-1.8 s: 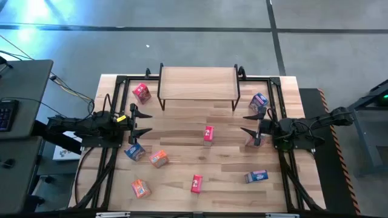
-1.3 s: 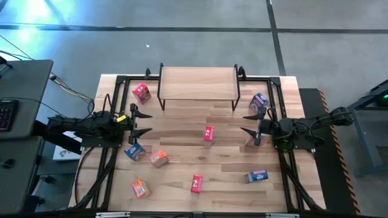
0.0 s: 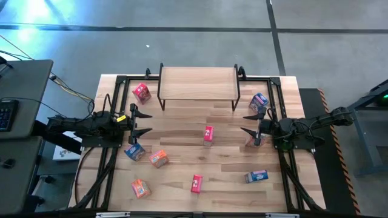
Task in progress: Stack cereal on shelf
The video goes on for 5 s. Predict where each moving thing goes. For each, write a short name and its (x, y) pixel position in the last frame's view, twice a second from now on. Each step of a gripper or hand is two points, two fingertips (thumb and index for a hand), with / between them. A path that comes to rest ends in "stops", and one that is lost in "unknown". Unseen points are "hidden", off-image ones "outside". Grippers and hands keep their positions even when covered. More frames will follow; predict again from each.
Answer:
robot's left gripper: (152, 118)/(152, 129) (152, 118)/(152, 129) (152, 118)/(152, 129) (152, 117)/(152, 129) (147, 103)/(151, 113) (140, 95)/(146, 102) (130, 85)/(138, 91) (125, 74)/(136, 78) (134, 71)/(144, 76) (137, 79)/(146, 83) (134, 85)/(144, 89)

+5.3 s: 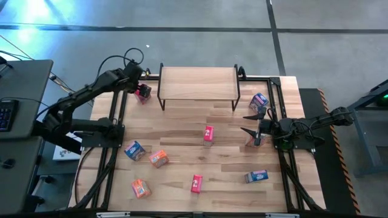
pink cereal box: (142, 93) (142, 93) (142, 93) (141, 90) (139, 87) (142, 76) (147, 65) (155, 58) (163, 57) (169, 59) (172, 63)
robot's left gripper: (134, 86)/(144, 90) (134, 88)/(144, 92) (136, 90)/(143, 93) (138, 91)/(143, 93) (133, 85)/(139, 88) (132, 75)/(137, 79) (139, 63)/(143, 68) (147, 57)/(152, 63) (157, 52)/(160, 59) (163, 54)/(166, 61) (168, 58)/(170, 65)

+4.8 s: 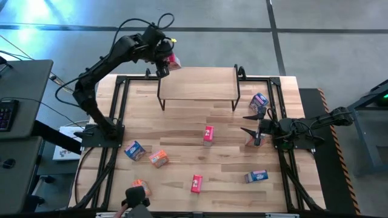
pink cereal box: (172, 61) (172, 65) (171, 68) stops
hand on the left: (133, 213)/(127, 205) (136, 211)/(130, 203) (137, 211)/(131, 203) (138, 211)/(133, 204) (138, 211)/(133, 204) (137, 210)/(132, 202) (137, 209)/(132, 200) (134, 208)/(128, 200) (130, 210)/(123, 203) (126, 214)/(119, 207) (125, 215)/(118, 208)
robot's left gripper: (166, 58)/(168, 64) (167, 62)/(169, 68) (167, 64)/(168, 70) (168, 65)/(169, 71) (168, 65)/(170, 71) (168, 64)/(170, 71) (168, 60)/(170, 68) (167, 60)/(169, 67) (159, 56)/(163, 64) (154, 66)/(157, 73) (158, 63)/(161, 70)

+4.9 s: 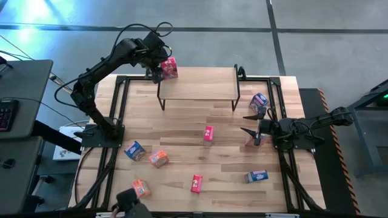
robot's left gripper: (157, 64)/(161, 71) (160, 61)/(163, 68) (160, 61)/(163, 68) (157, 65)/(161, 72) (167, 79)/(169, 87) (172, 92)/(173, 100) (173, 101)/(175, 109) (173, 110)/(175, 118) (173, 112)/(175, 120) (173, 108)/(175, 116) (173, 107)/(175, 115)
robot's right gripper: (240, 128)/(242, 118) (240, 128)/(242, 118) (240, 128)/(242, 118) (240, 128)/(242, 118) (240, 128)/(242, 118) (240, 128)/(242, 118) (240, 128)/(242, 118) (241, 129)/(242, 119) (251, 121)/(251, 110) (256, 123)/(256, 113) (254, 137)/(255, 127)

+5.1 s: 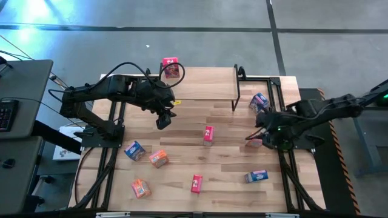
orange cereal box: (255, 140) (255, 140) (255, 140) (255, 140) (254, 139) (252, 136) (245, 119) (234, 91) (228, 66) (233, 44) (234, 44)
robot's left gripper: (173, 106)/(175, 115) (173, 106)/(175, 115) (173, 106)/(175, 115) (173, 106)/(175, 115) (173, 106)/(175, 115) (173, 104)/(175, 113) (171, 91)/(173, 100) (167, 79)/(171, 87) (165, 74)/(169, 82) stops
robot's right gripper: (254, 138)/(255, 128) (256, 139)/(259, 129) (256, 141)/(259, 132) (255, 143)/(258, 133) (256, 142)/(258, 136) (252, 141)/(253, 136) (241, 125)/(242, 120) (237, 93)/(239, 87) (236, 70)/(238, 64) (242, 46)/(246, 41) (238, 49)/(240, 43)

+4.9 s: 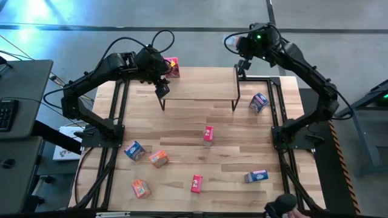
orange cereal box: (234, 42) (232, 54) (231, 67) (230, 72) stops
hand on the right: (289, 213)/(294, 209) outside outside outside outside (271, 213)/(275, 212) (270, 212)/(274, 212) (269, 211)/(273, 211) (269, 210)/(273, 210) (269, 208)/(274, 208) (272, 209)/(277, 209)
robot's right gripper: (238, 47)/(241, 41) (238, 60)/(239, 55) (234, 73)/(235, 67) (235, 75)/(236, 70) (235, 75)/(236, 70) (235, 75)/(236, 69) (233, 74)/(234, 66) (233, 76)/(234, 69) (233, 76)/(234, 67) (232, 73)/(233, 63) (233, 71)/(234, 61)

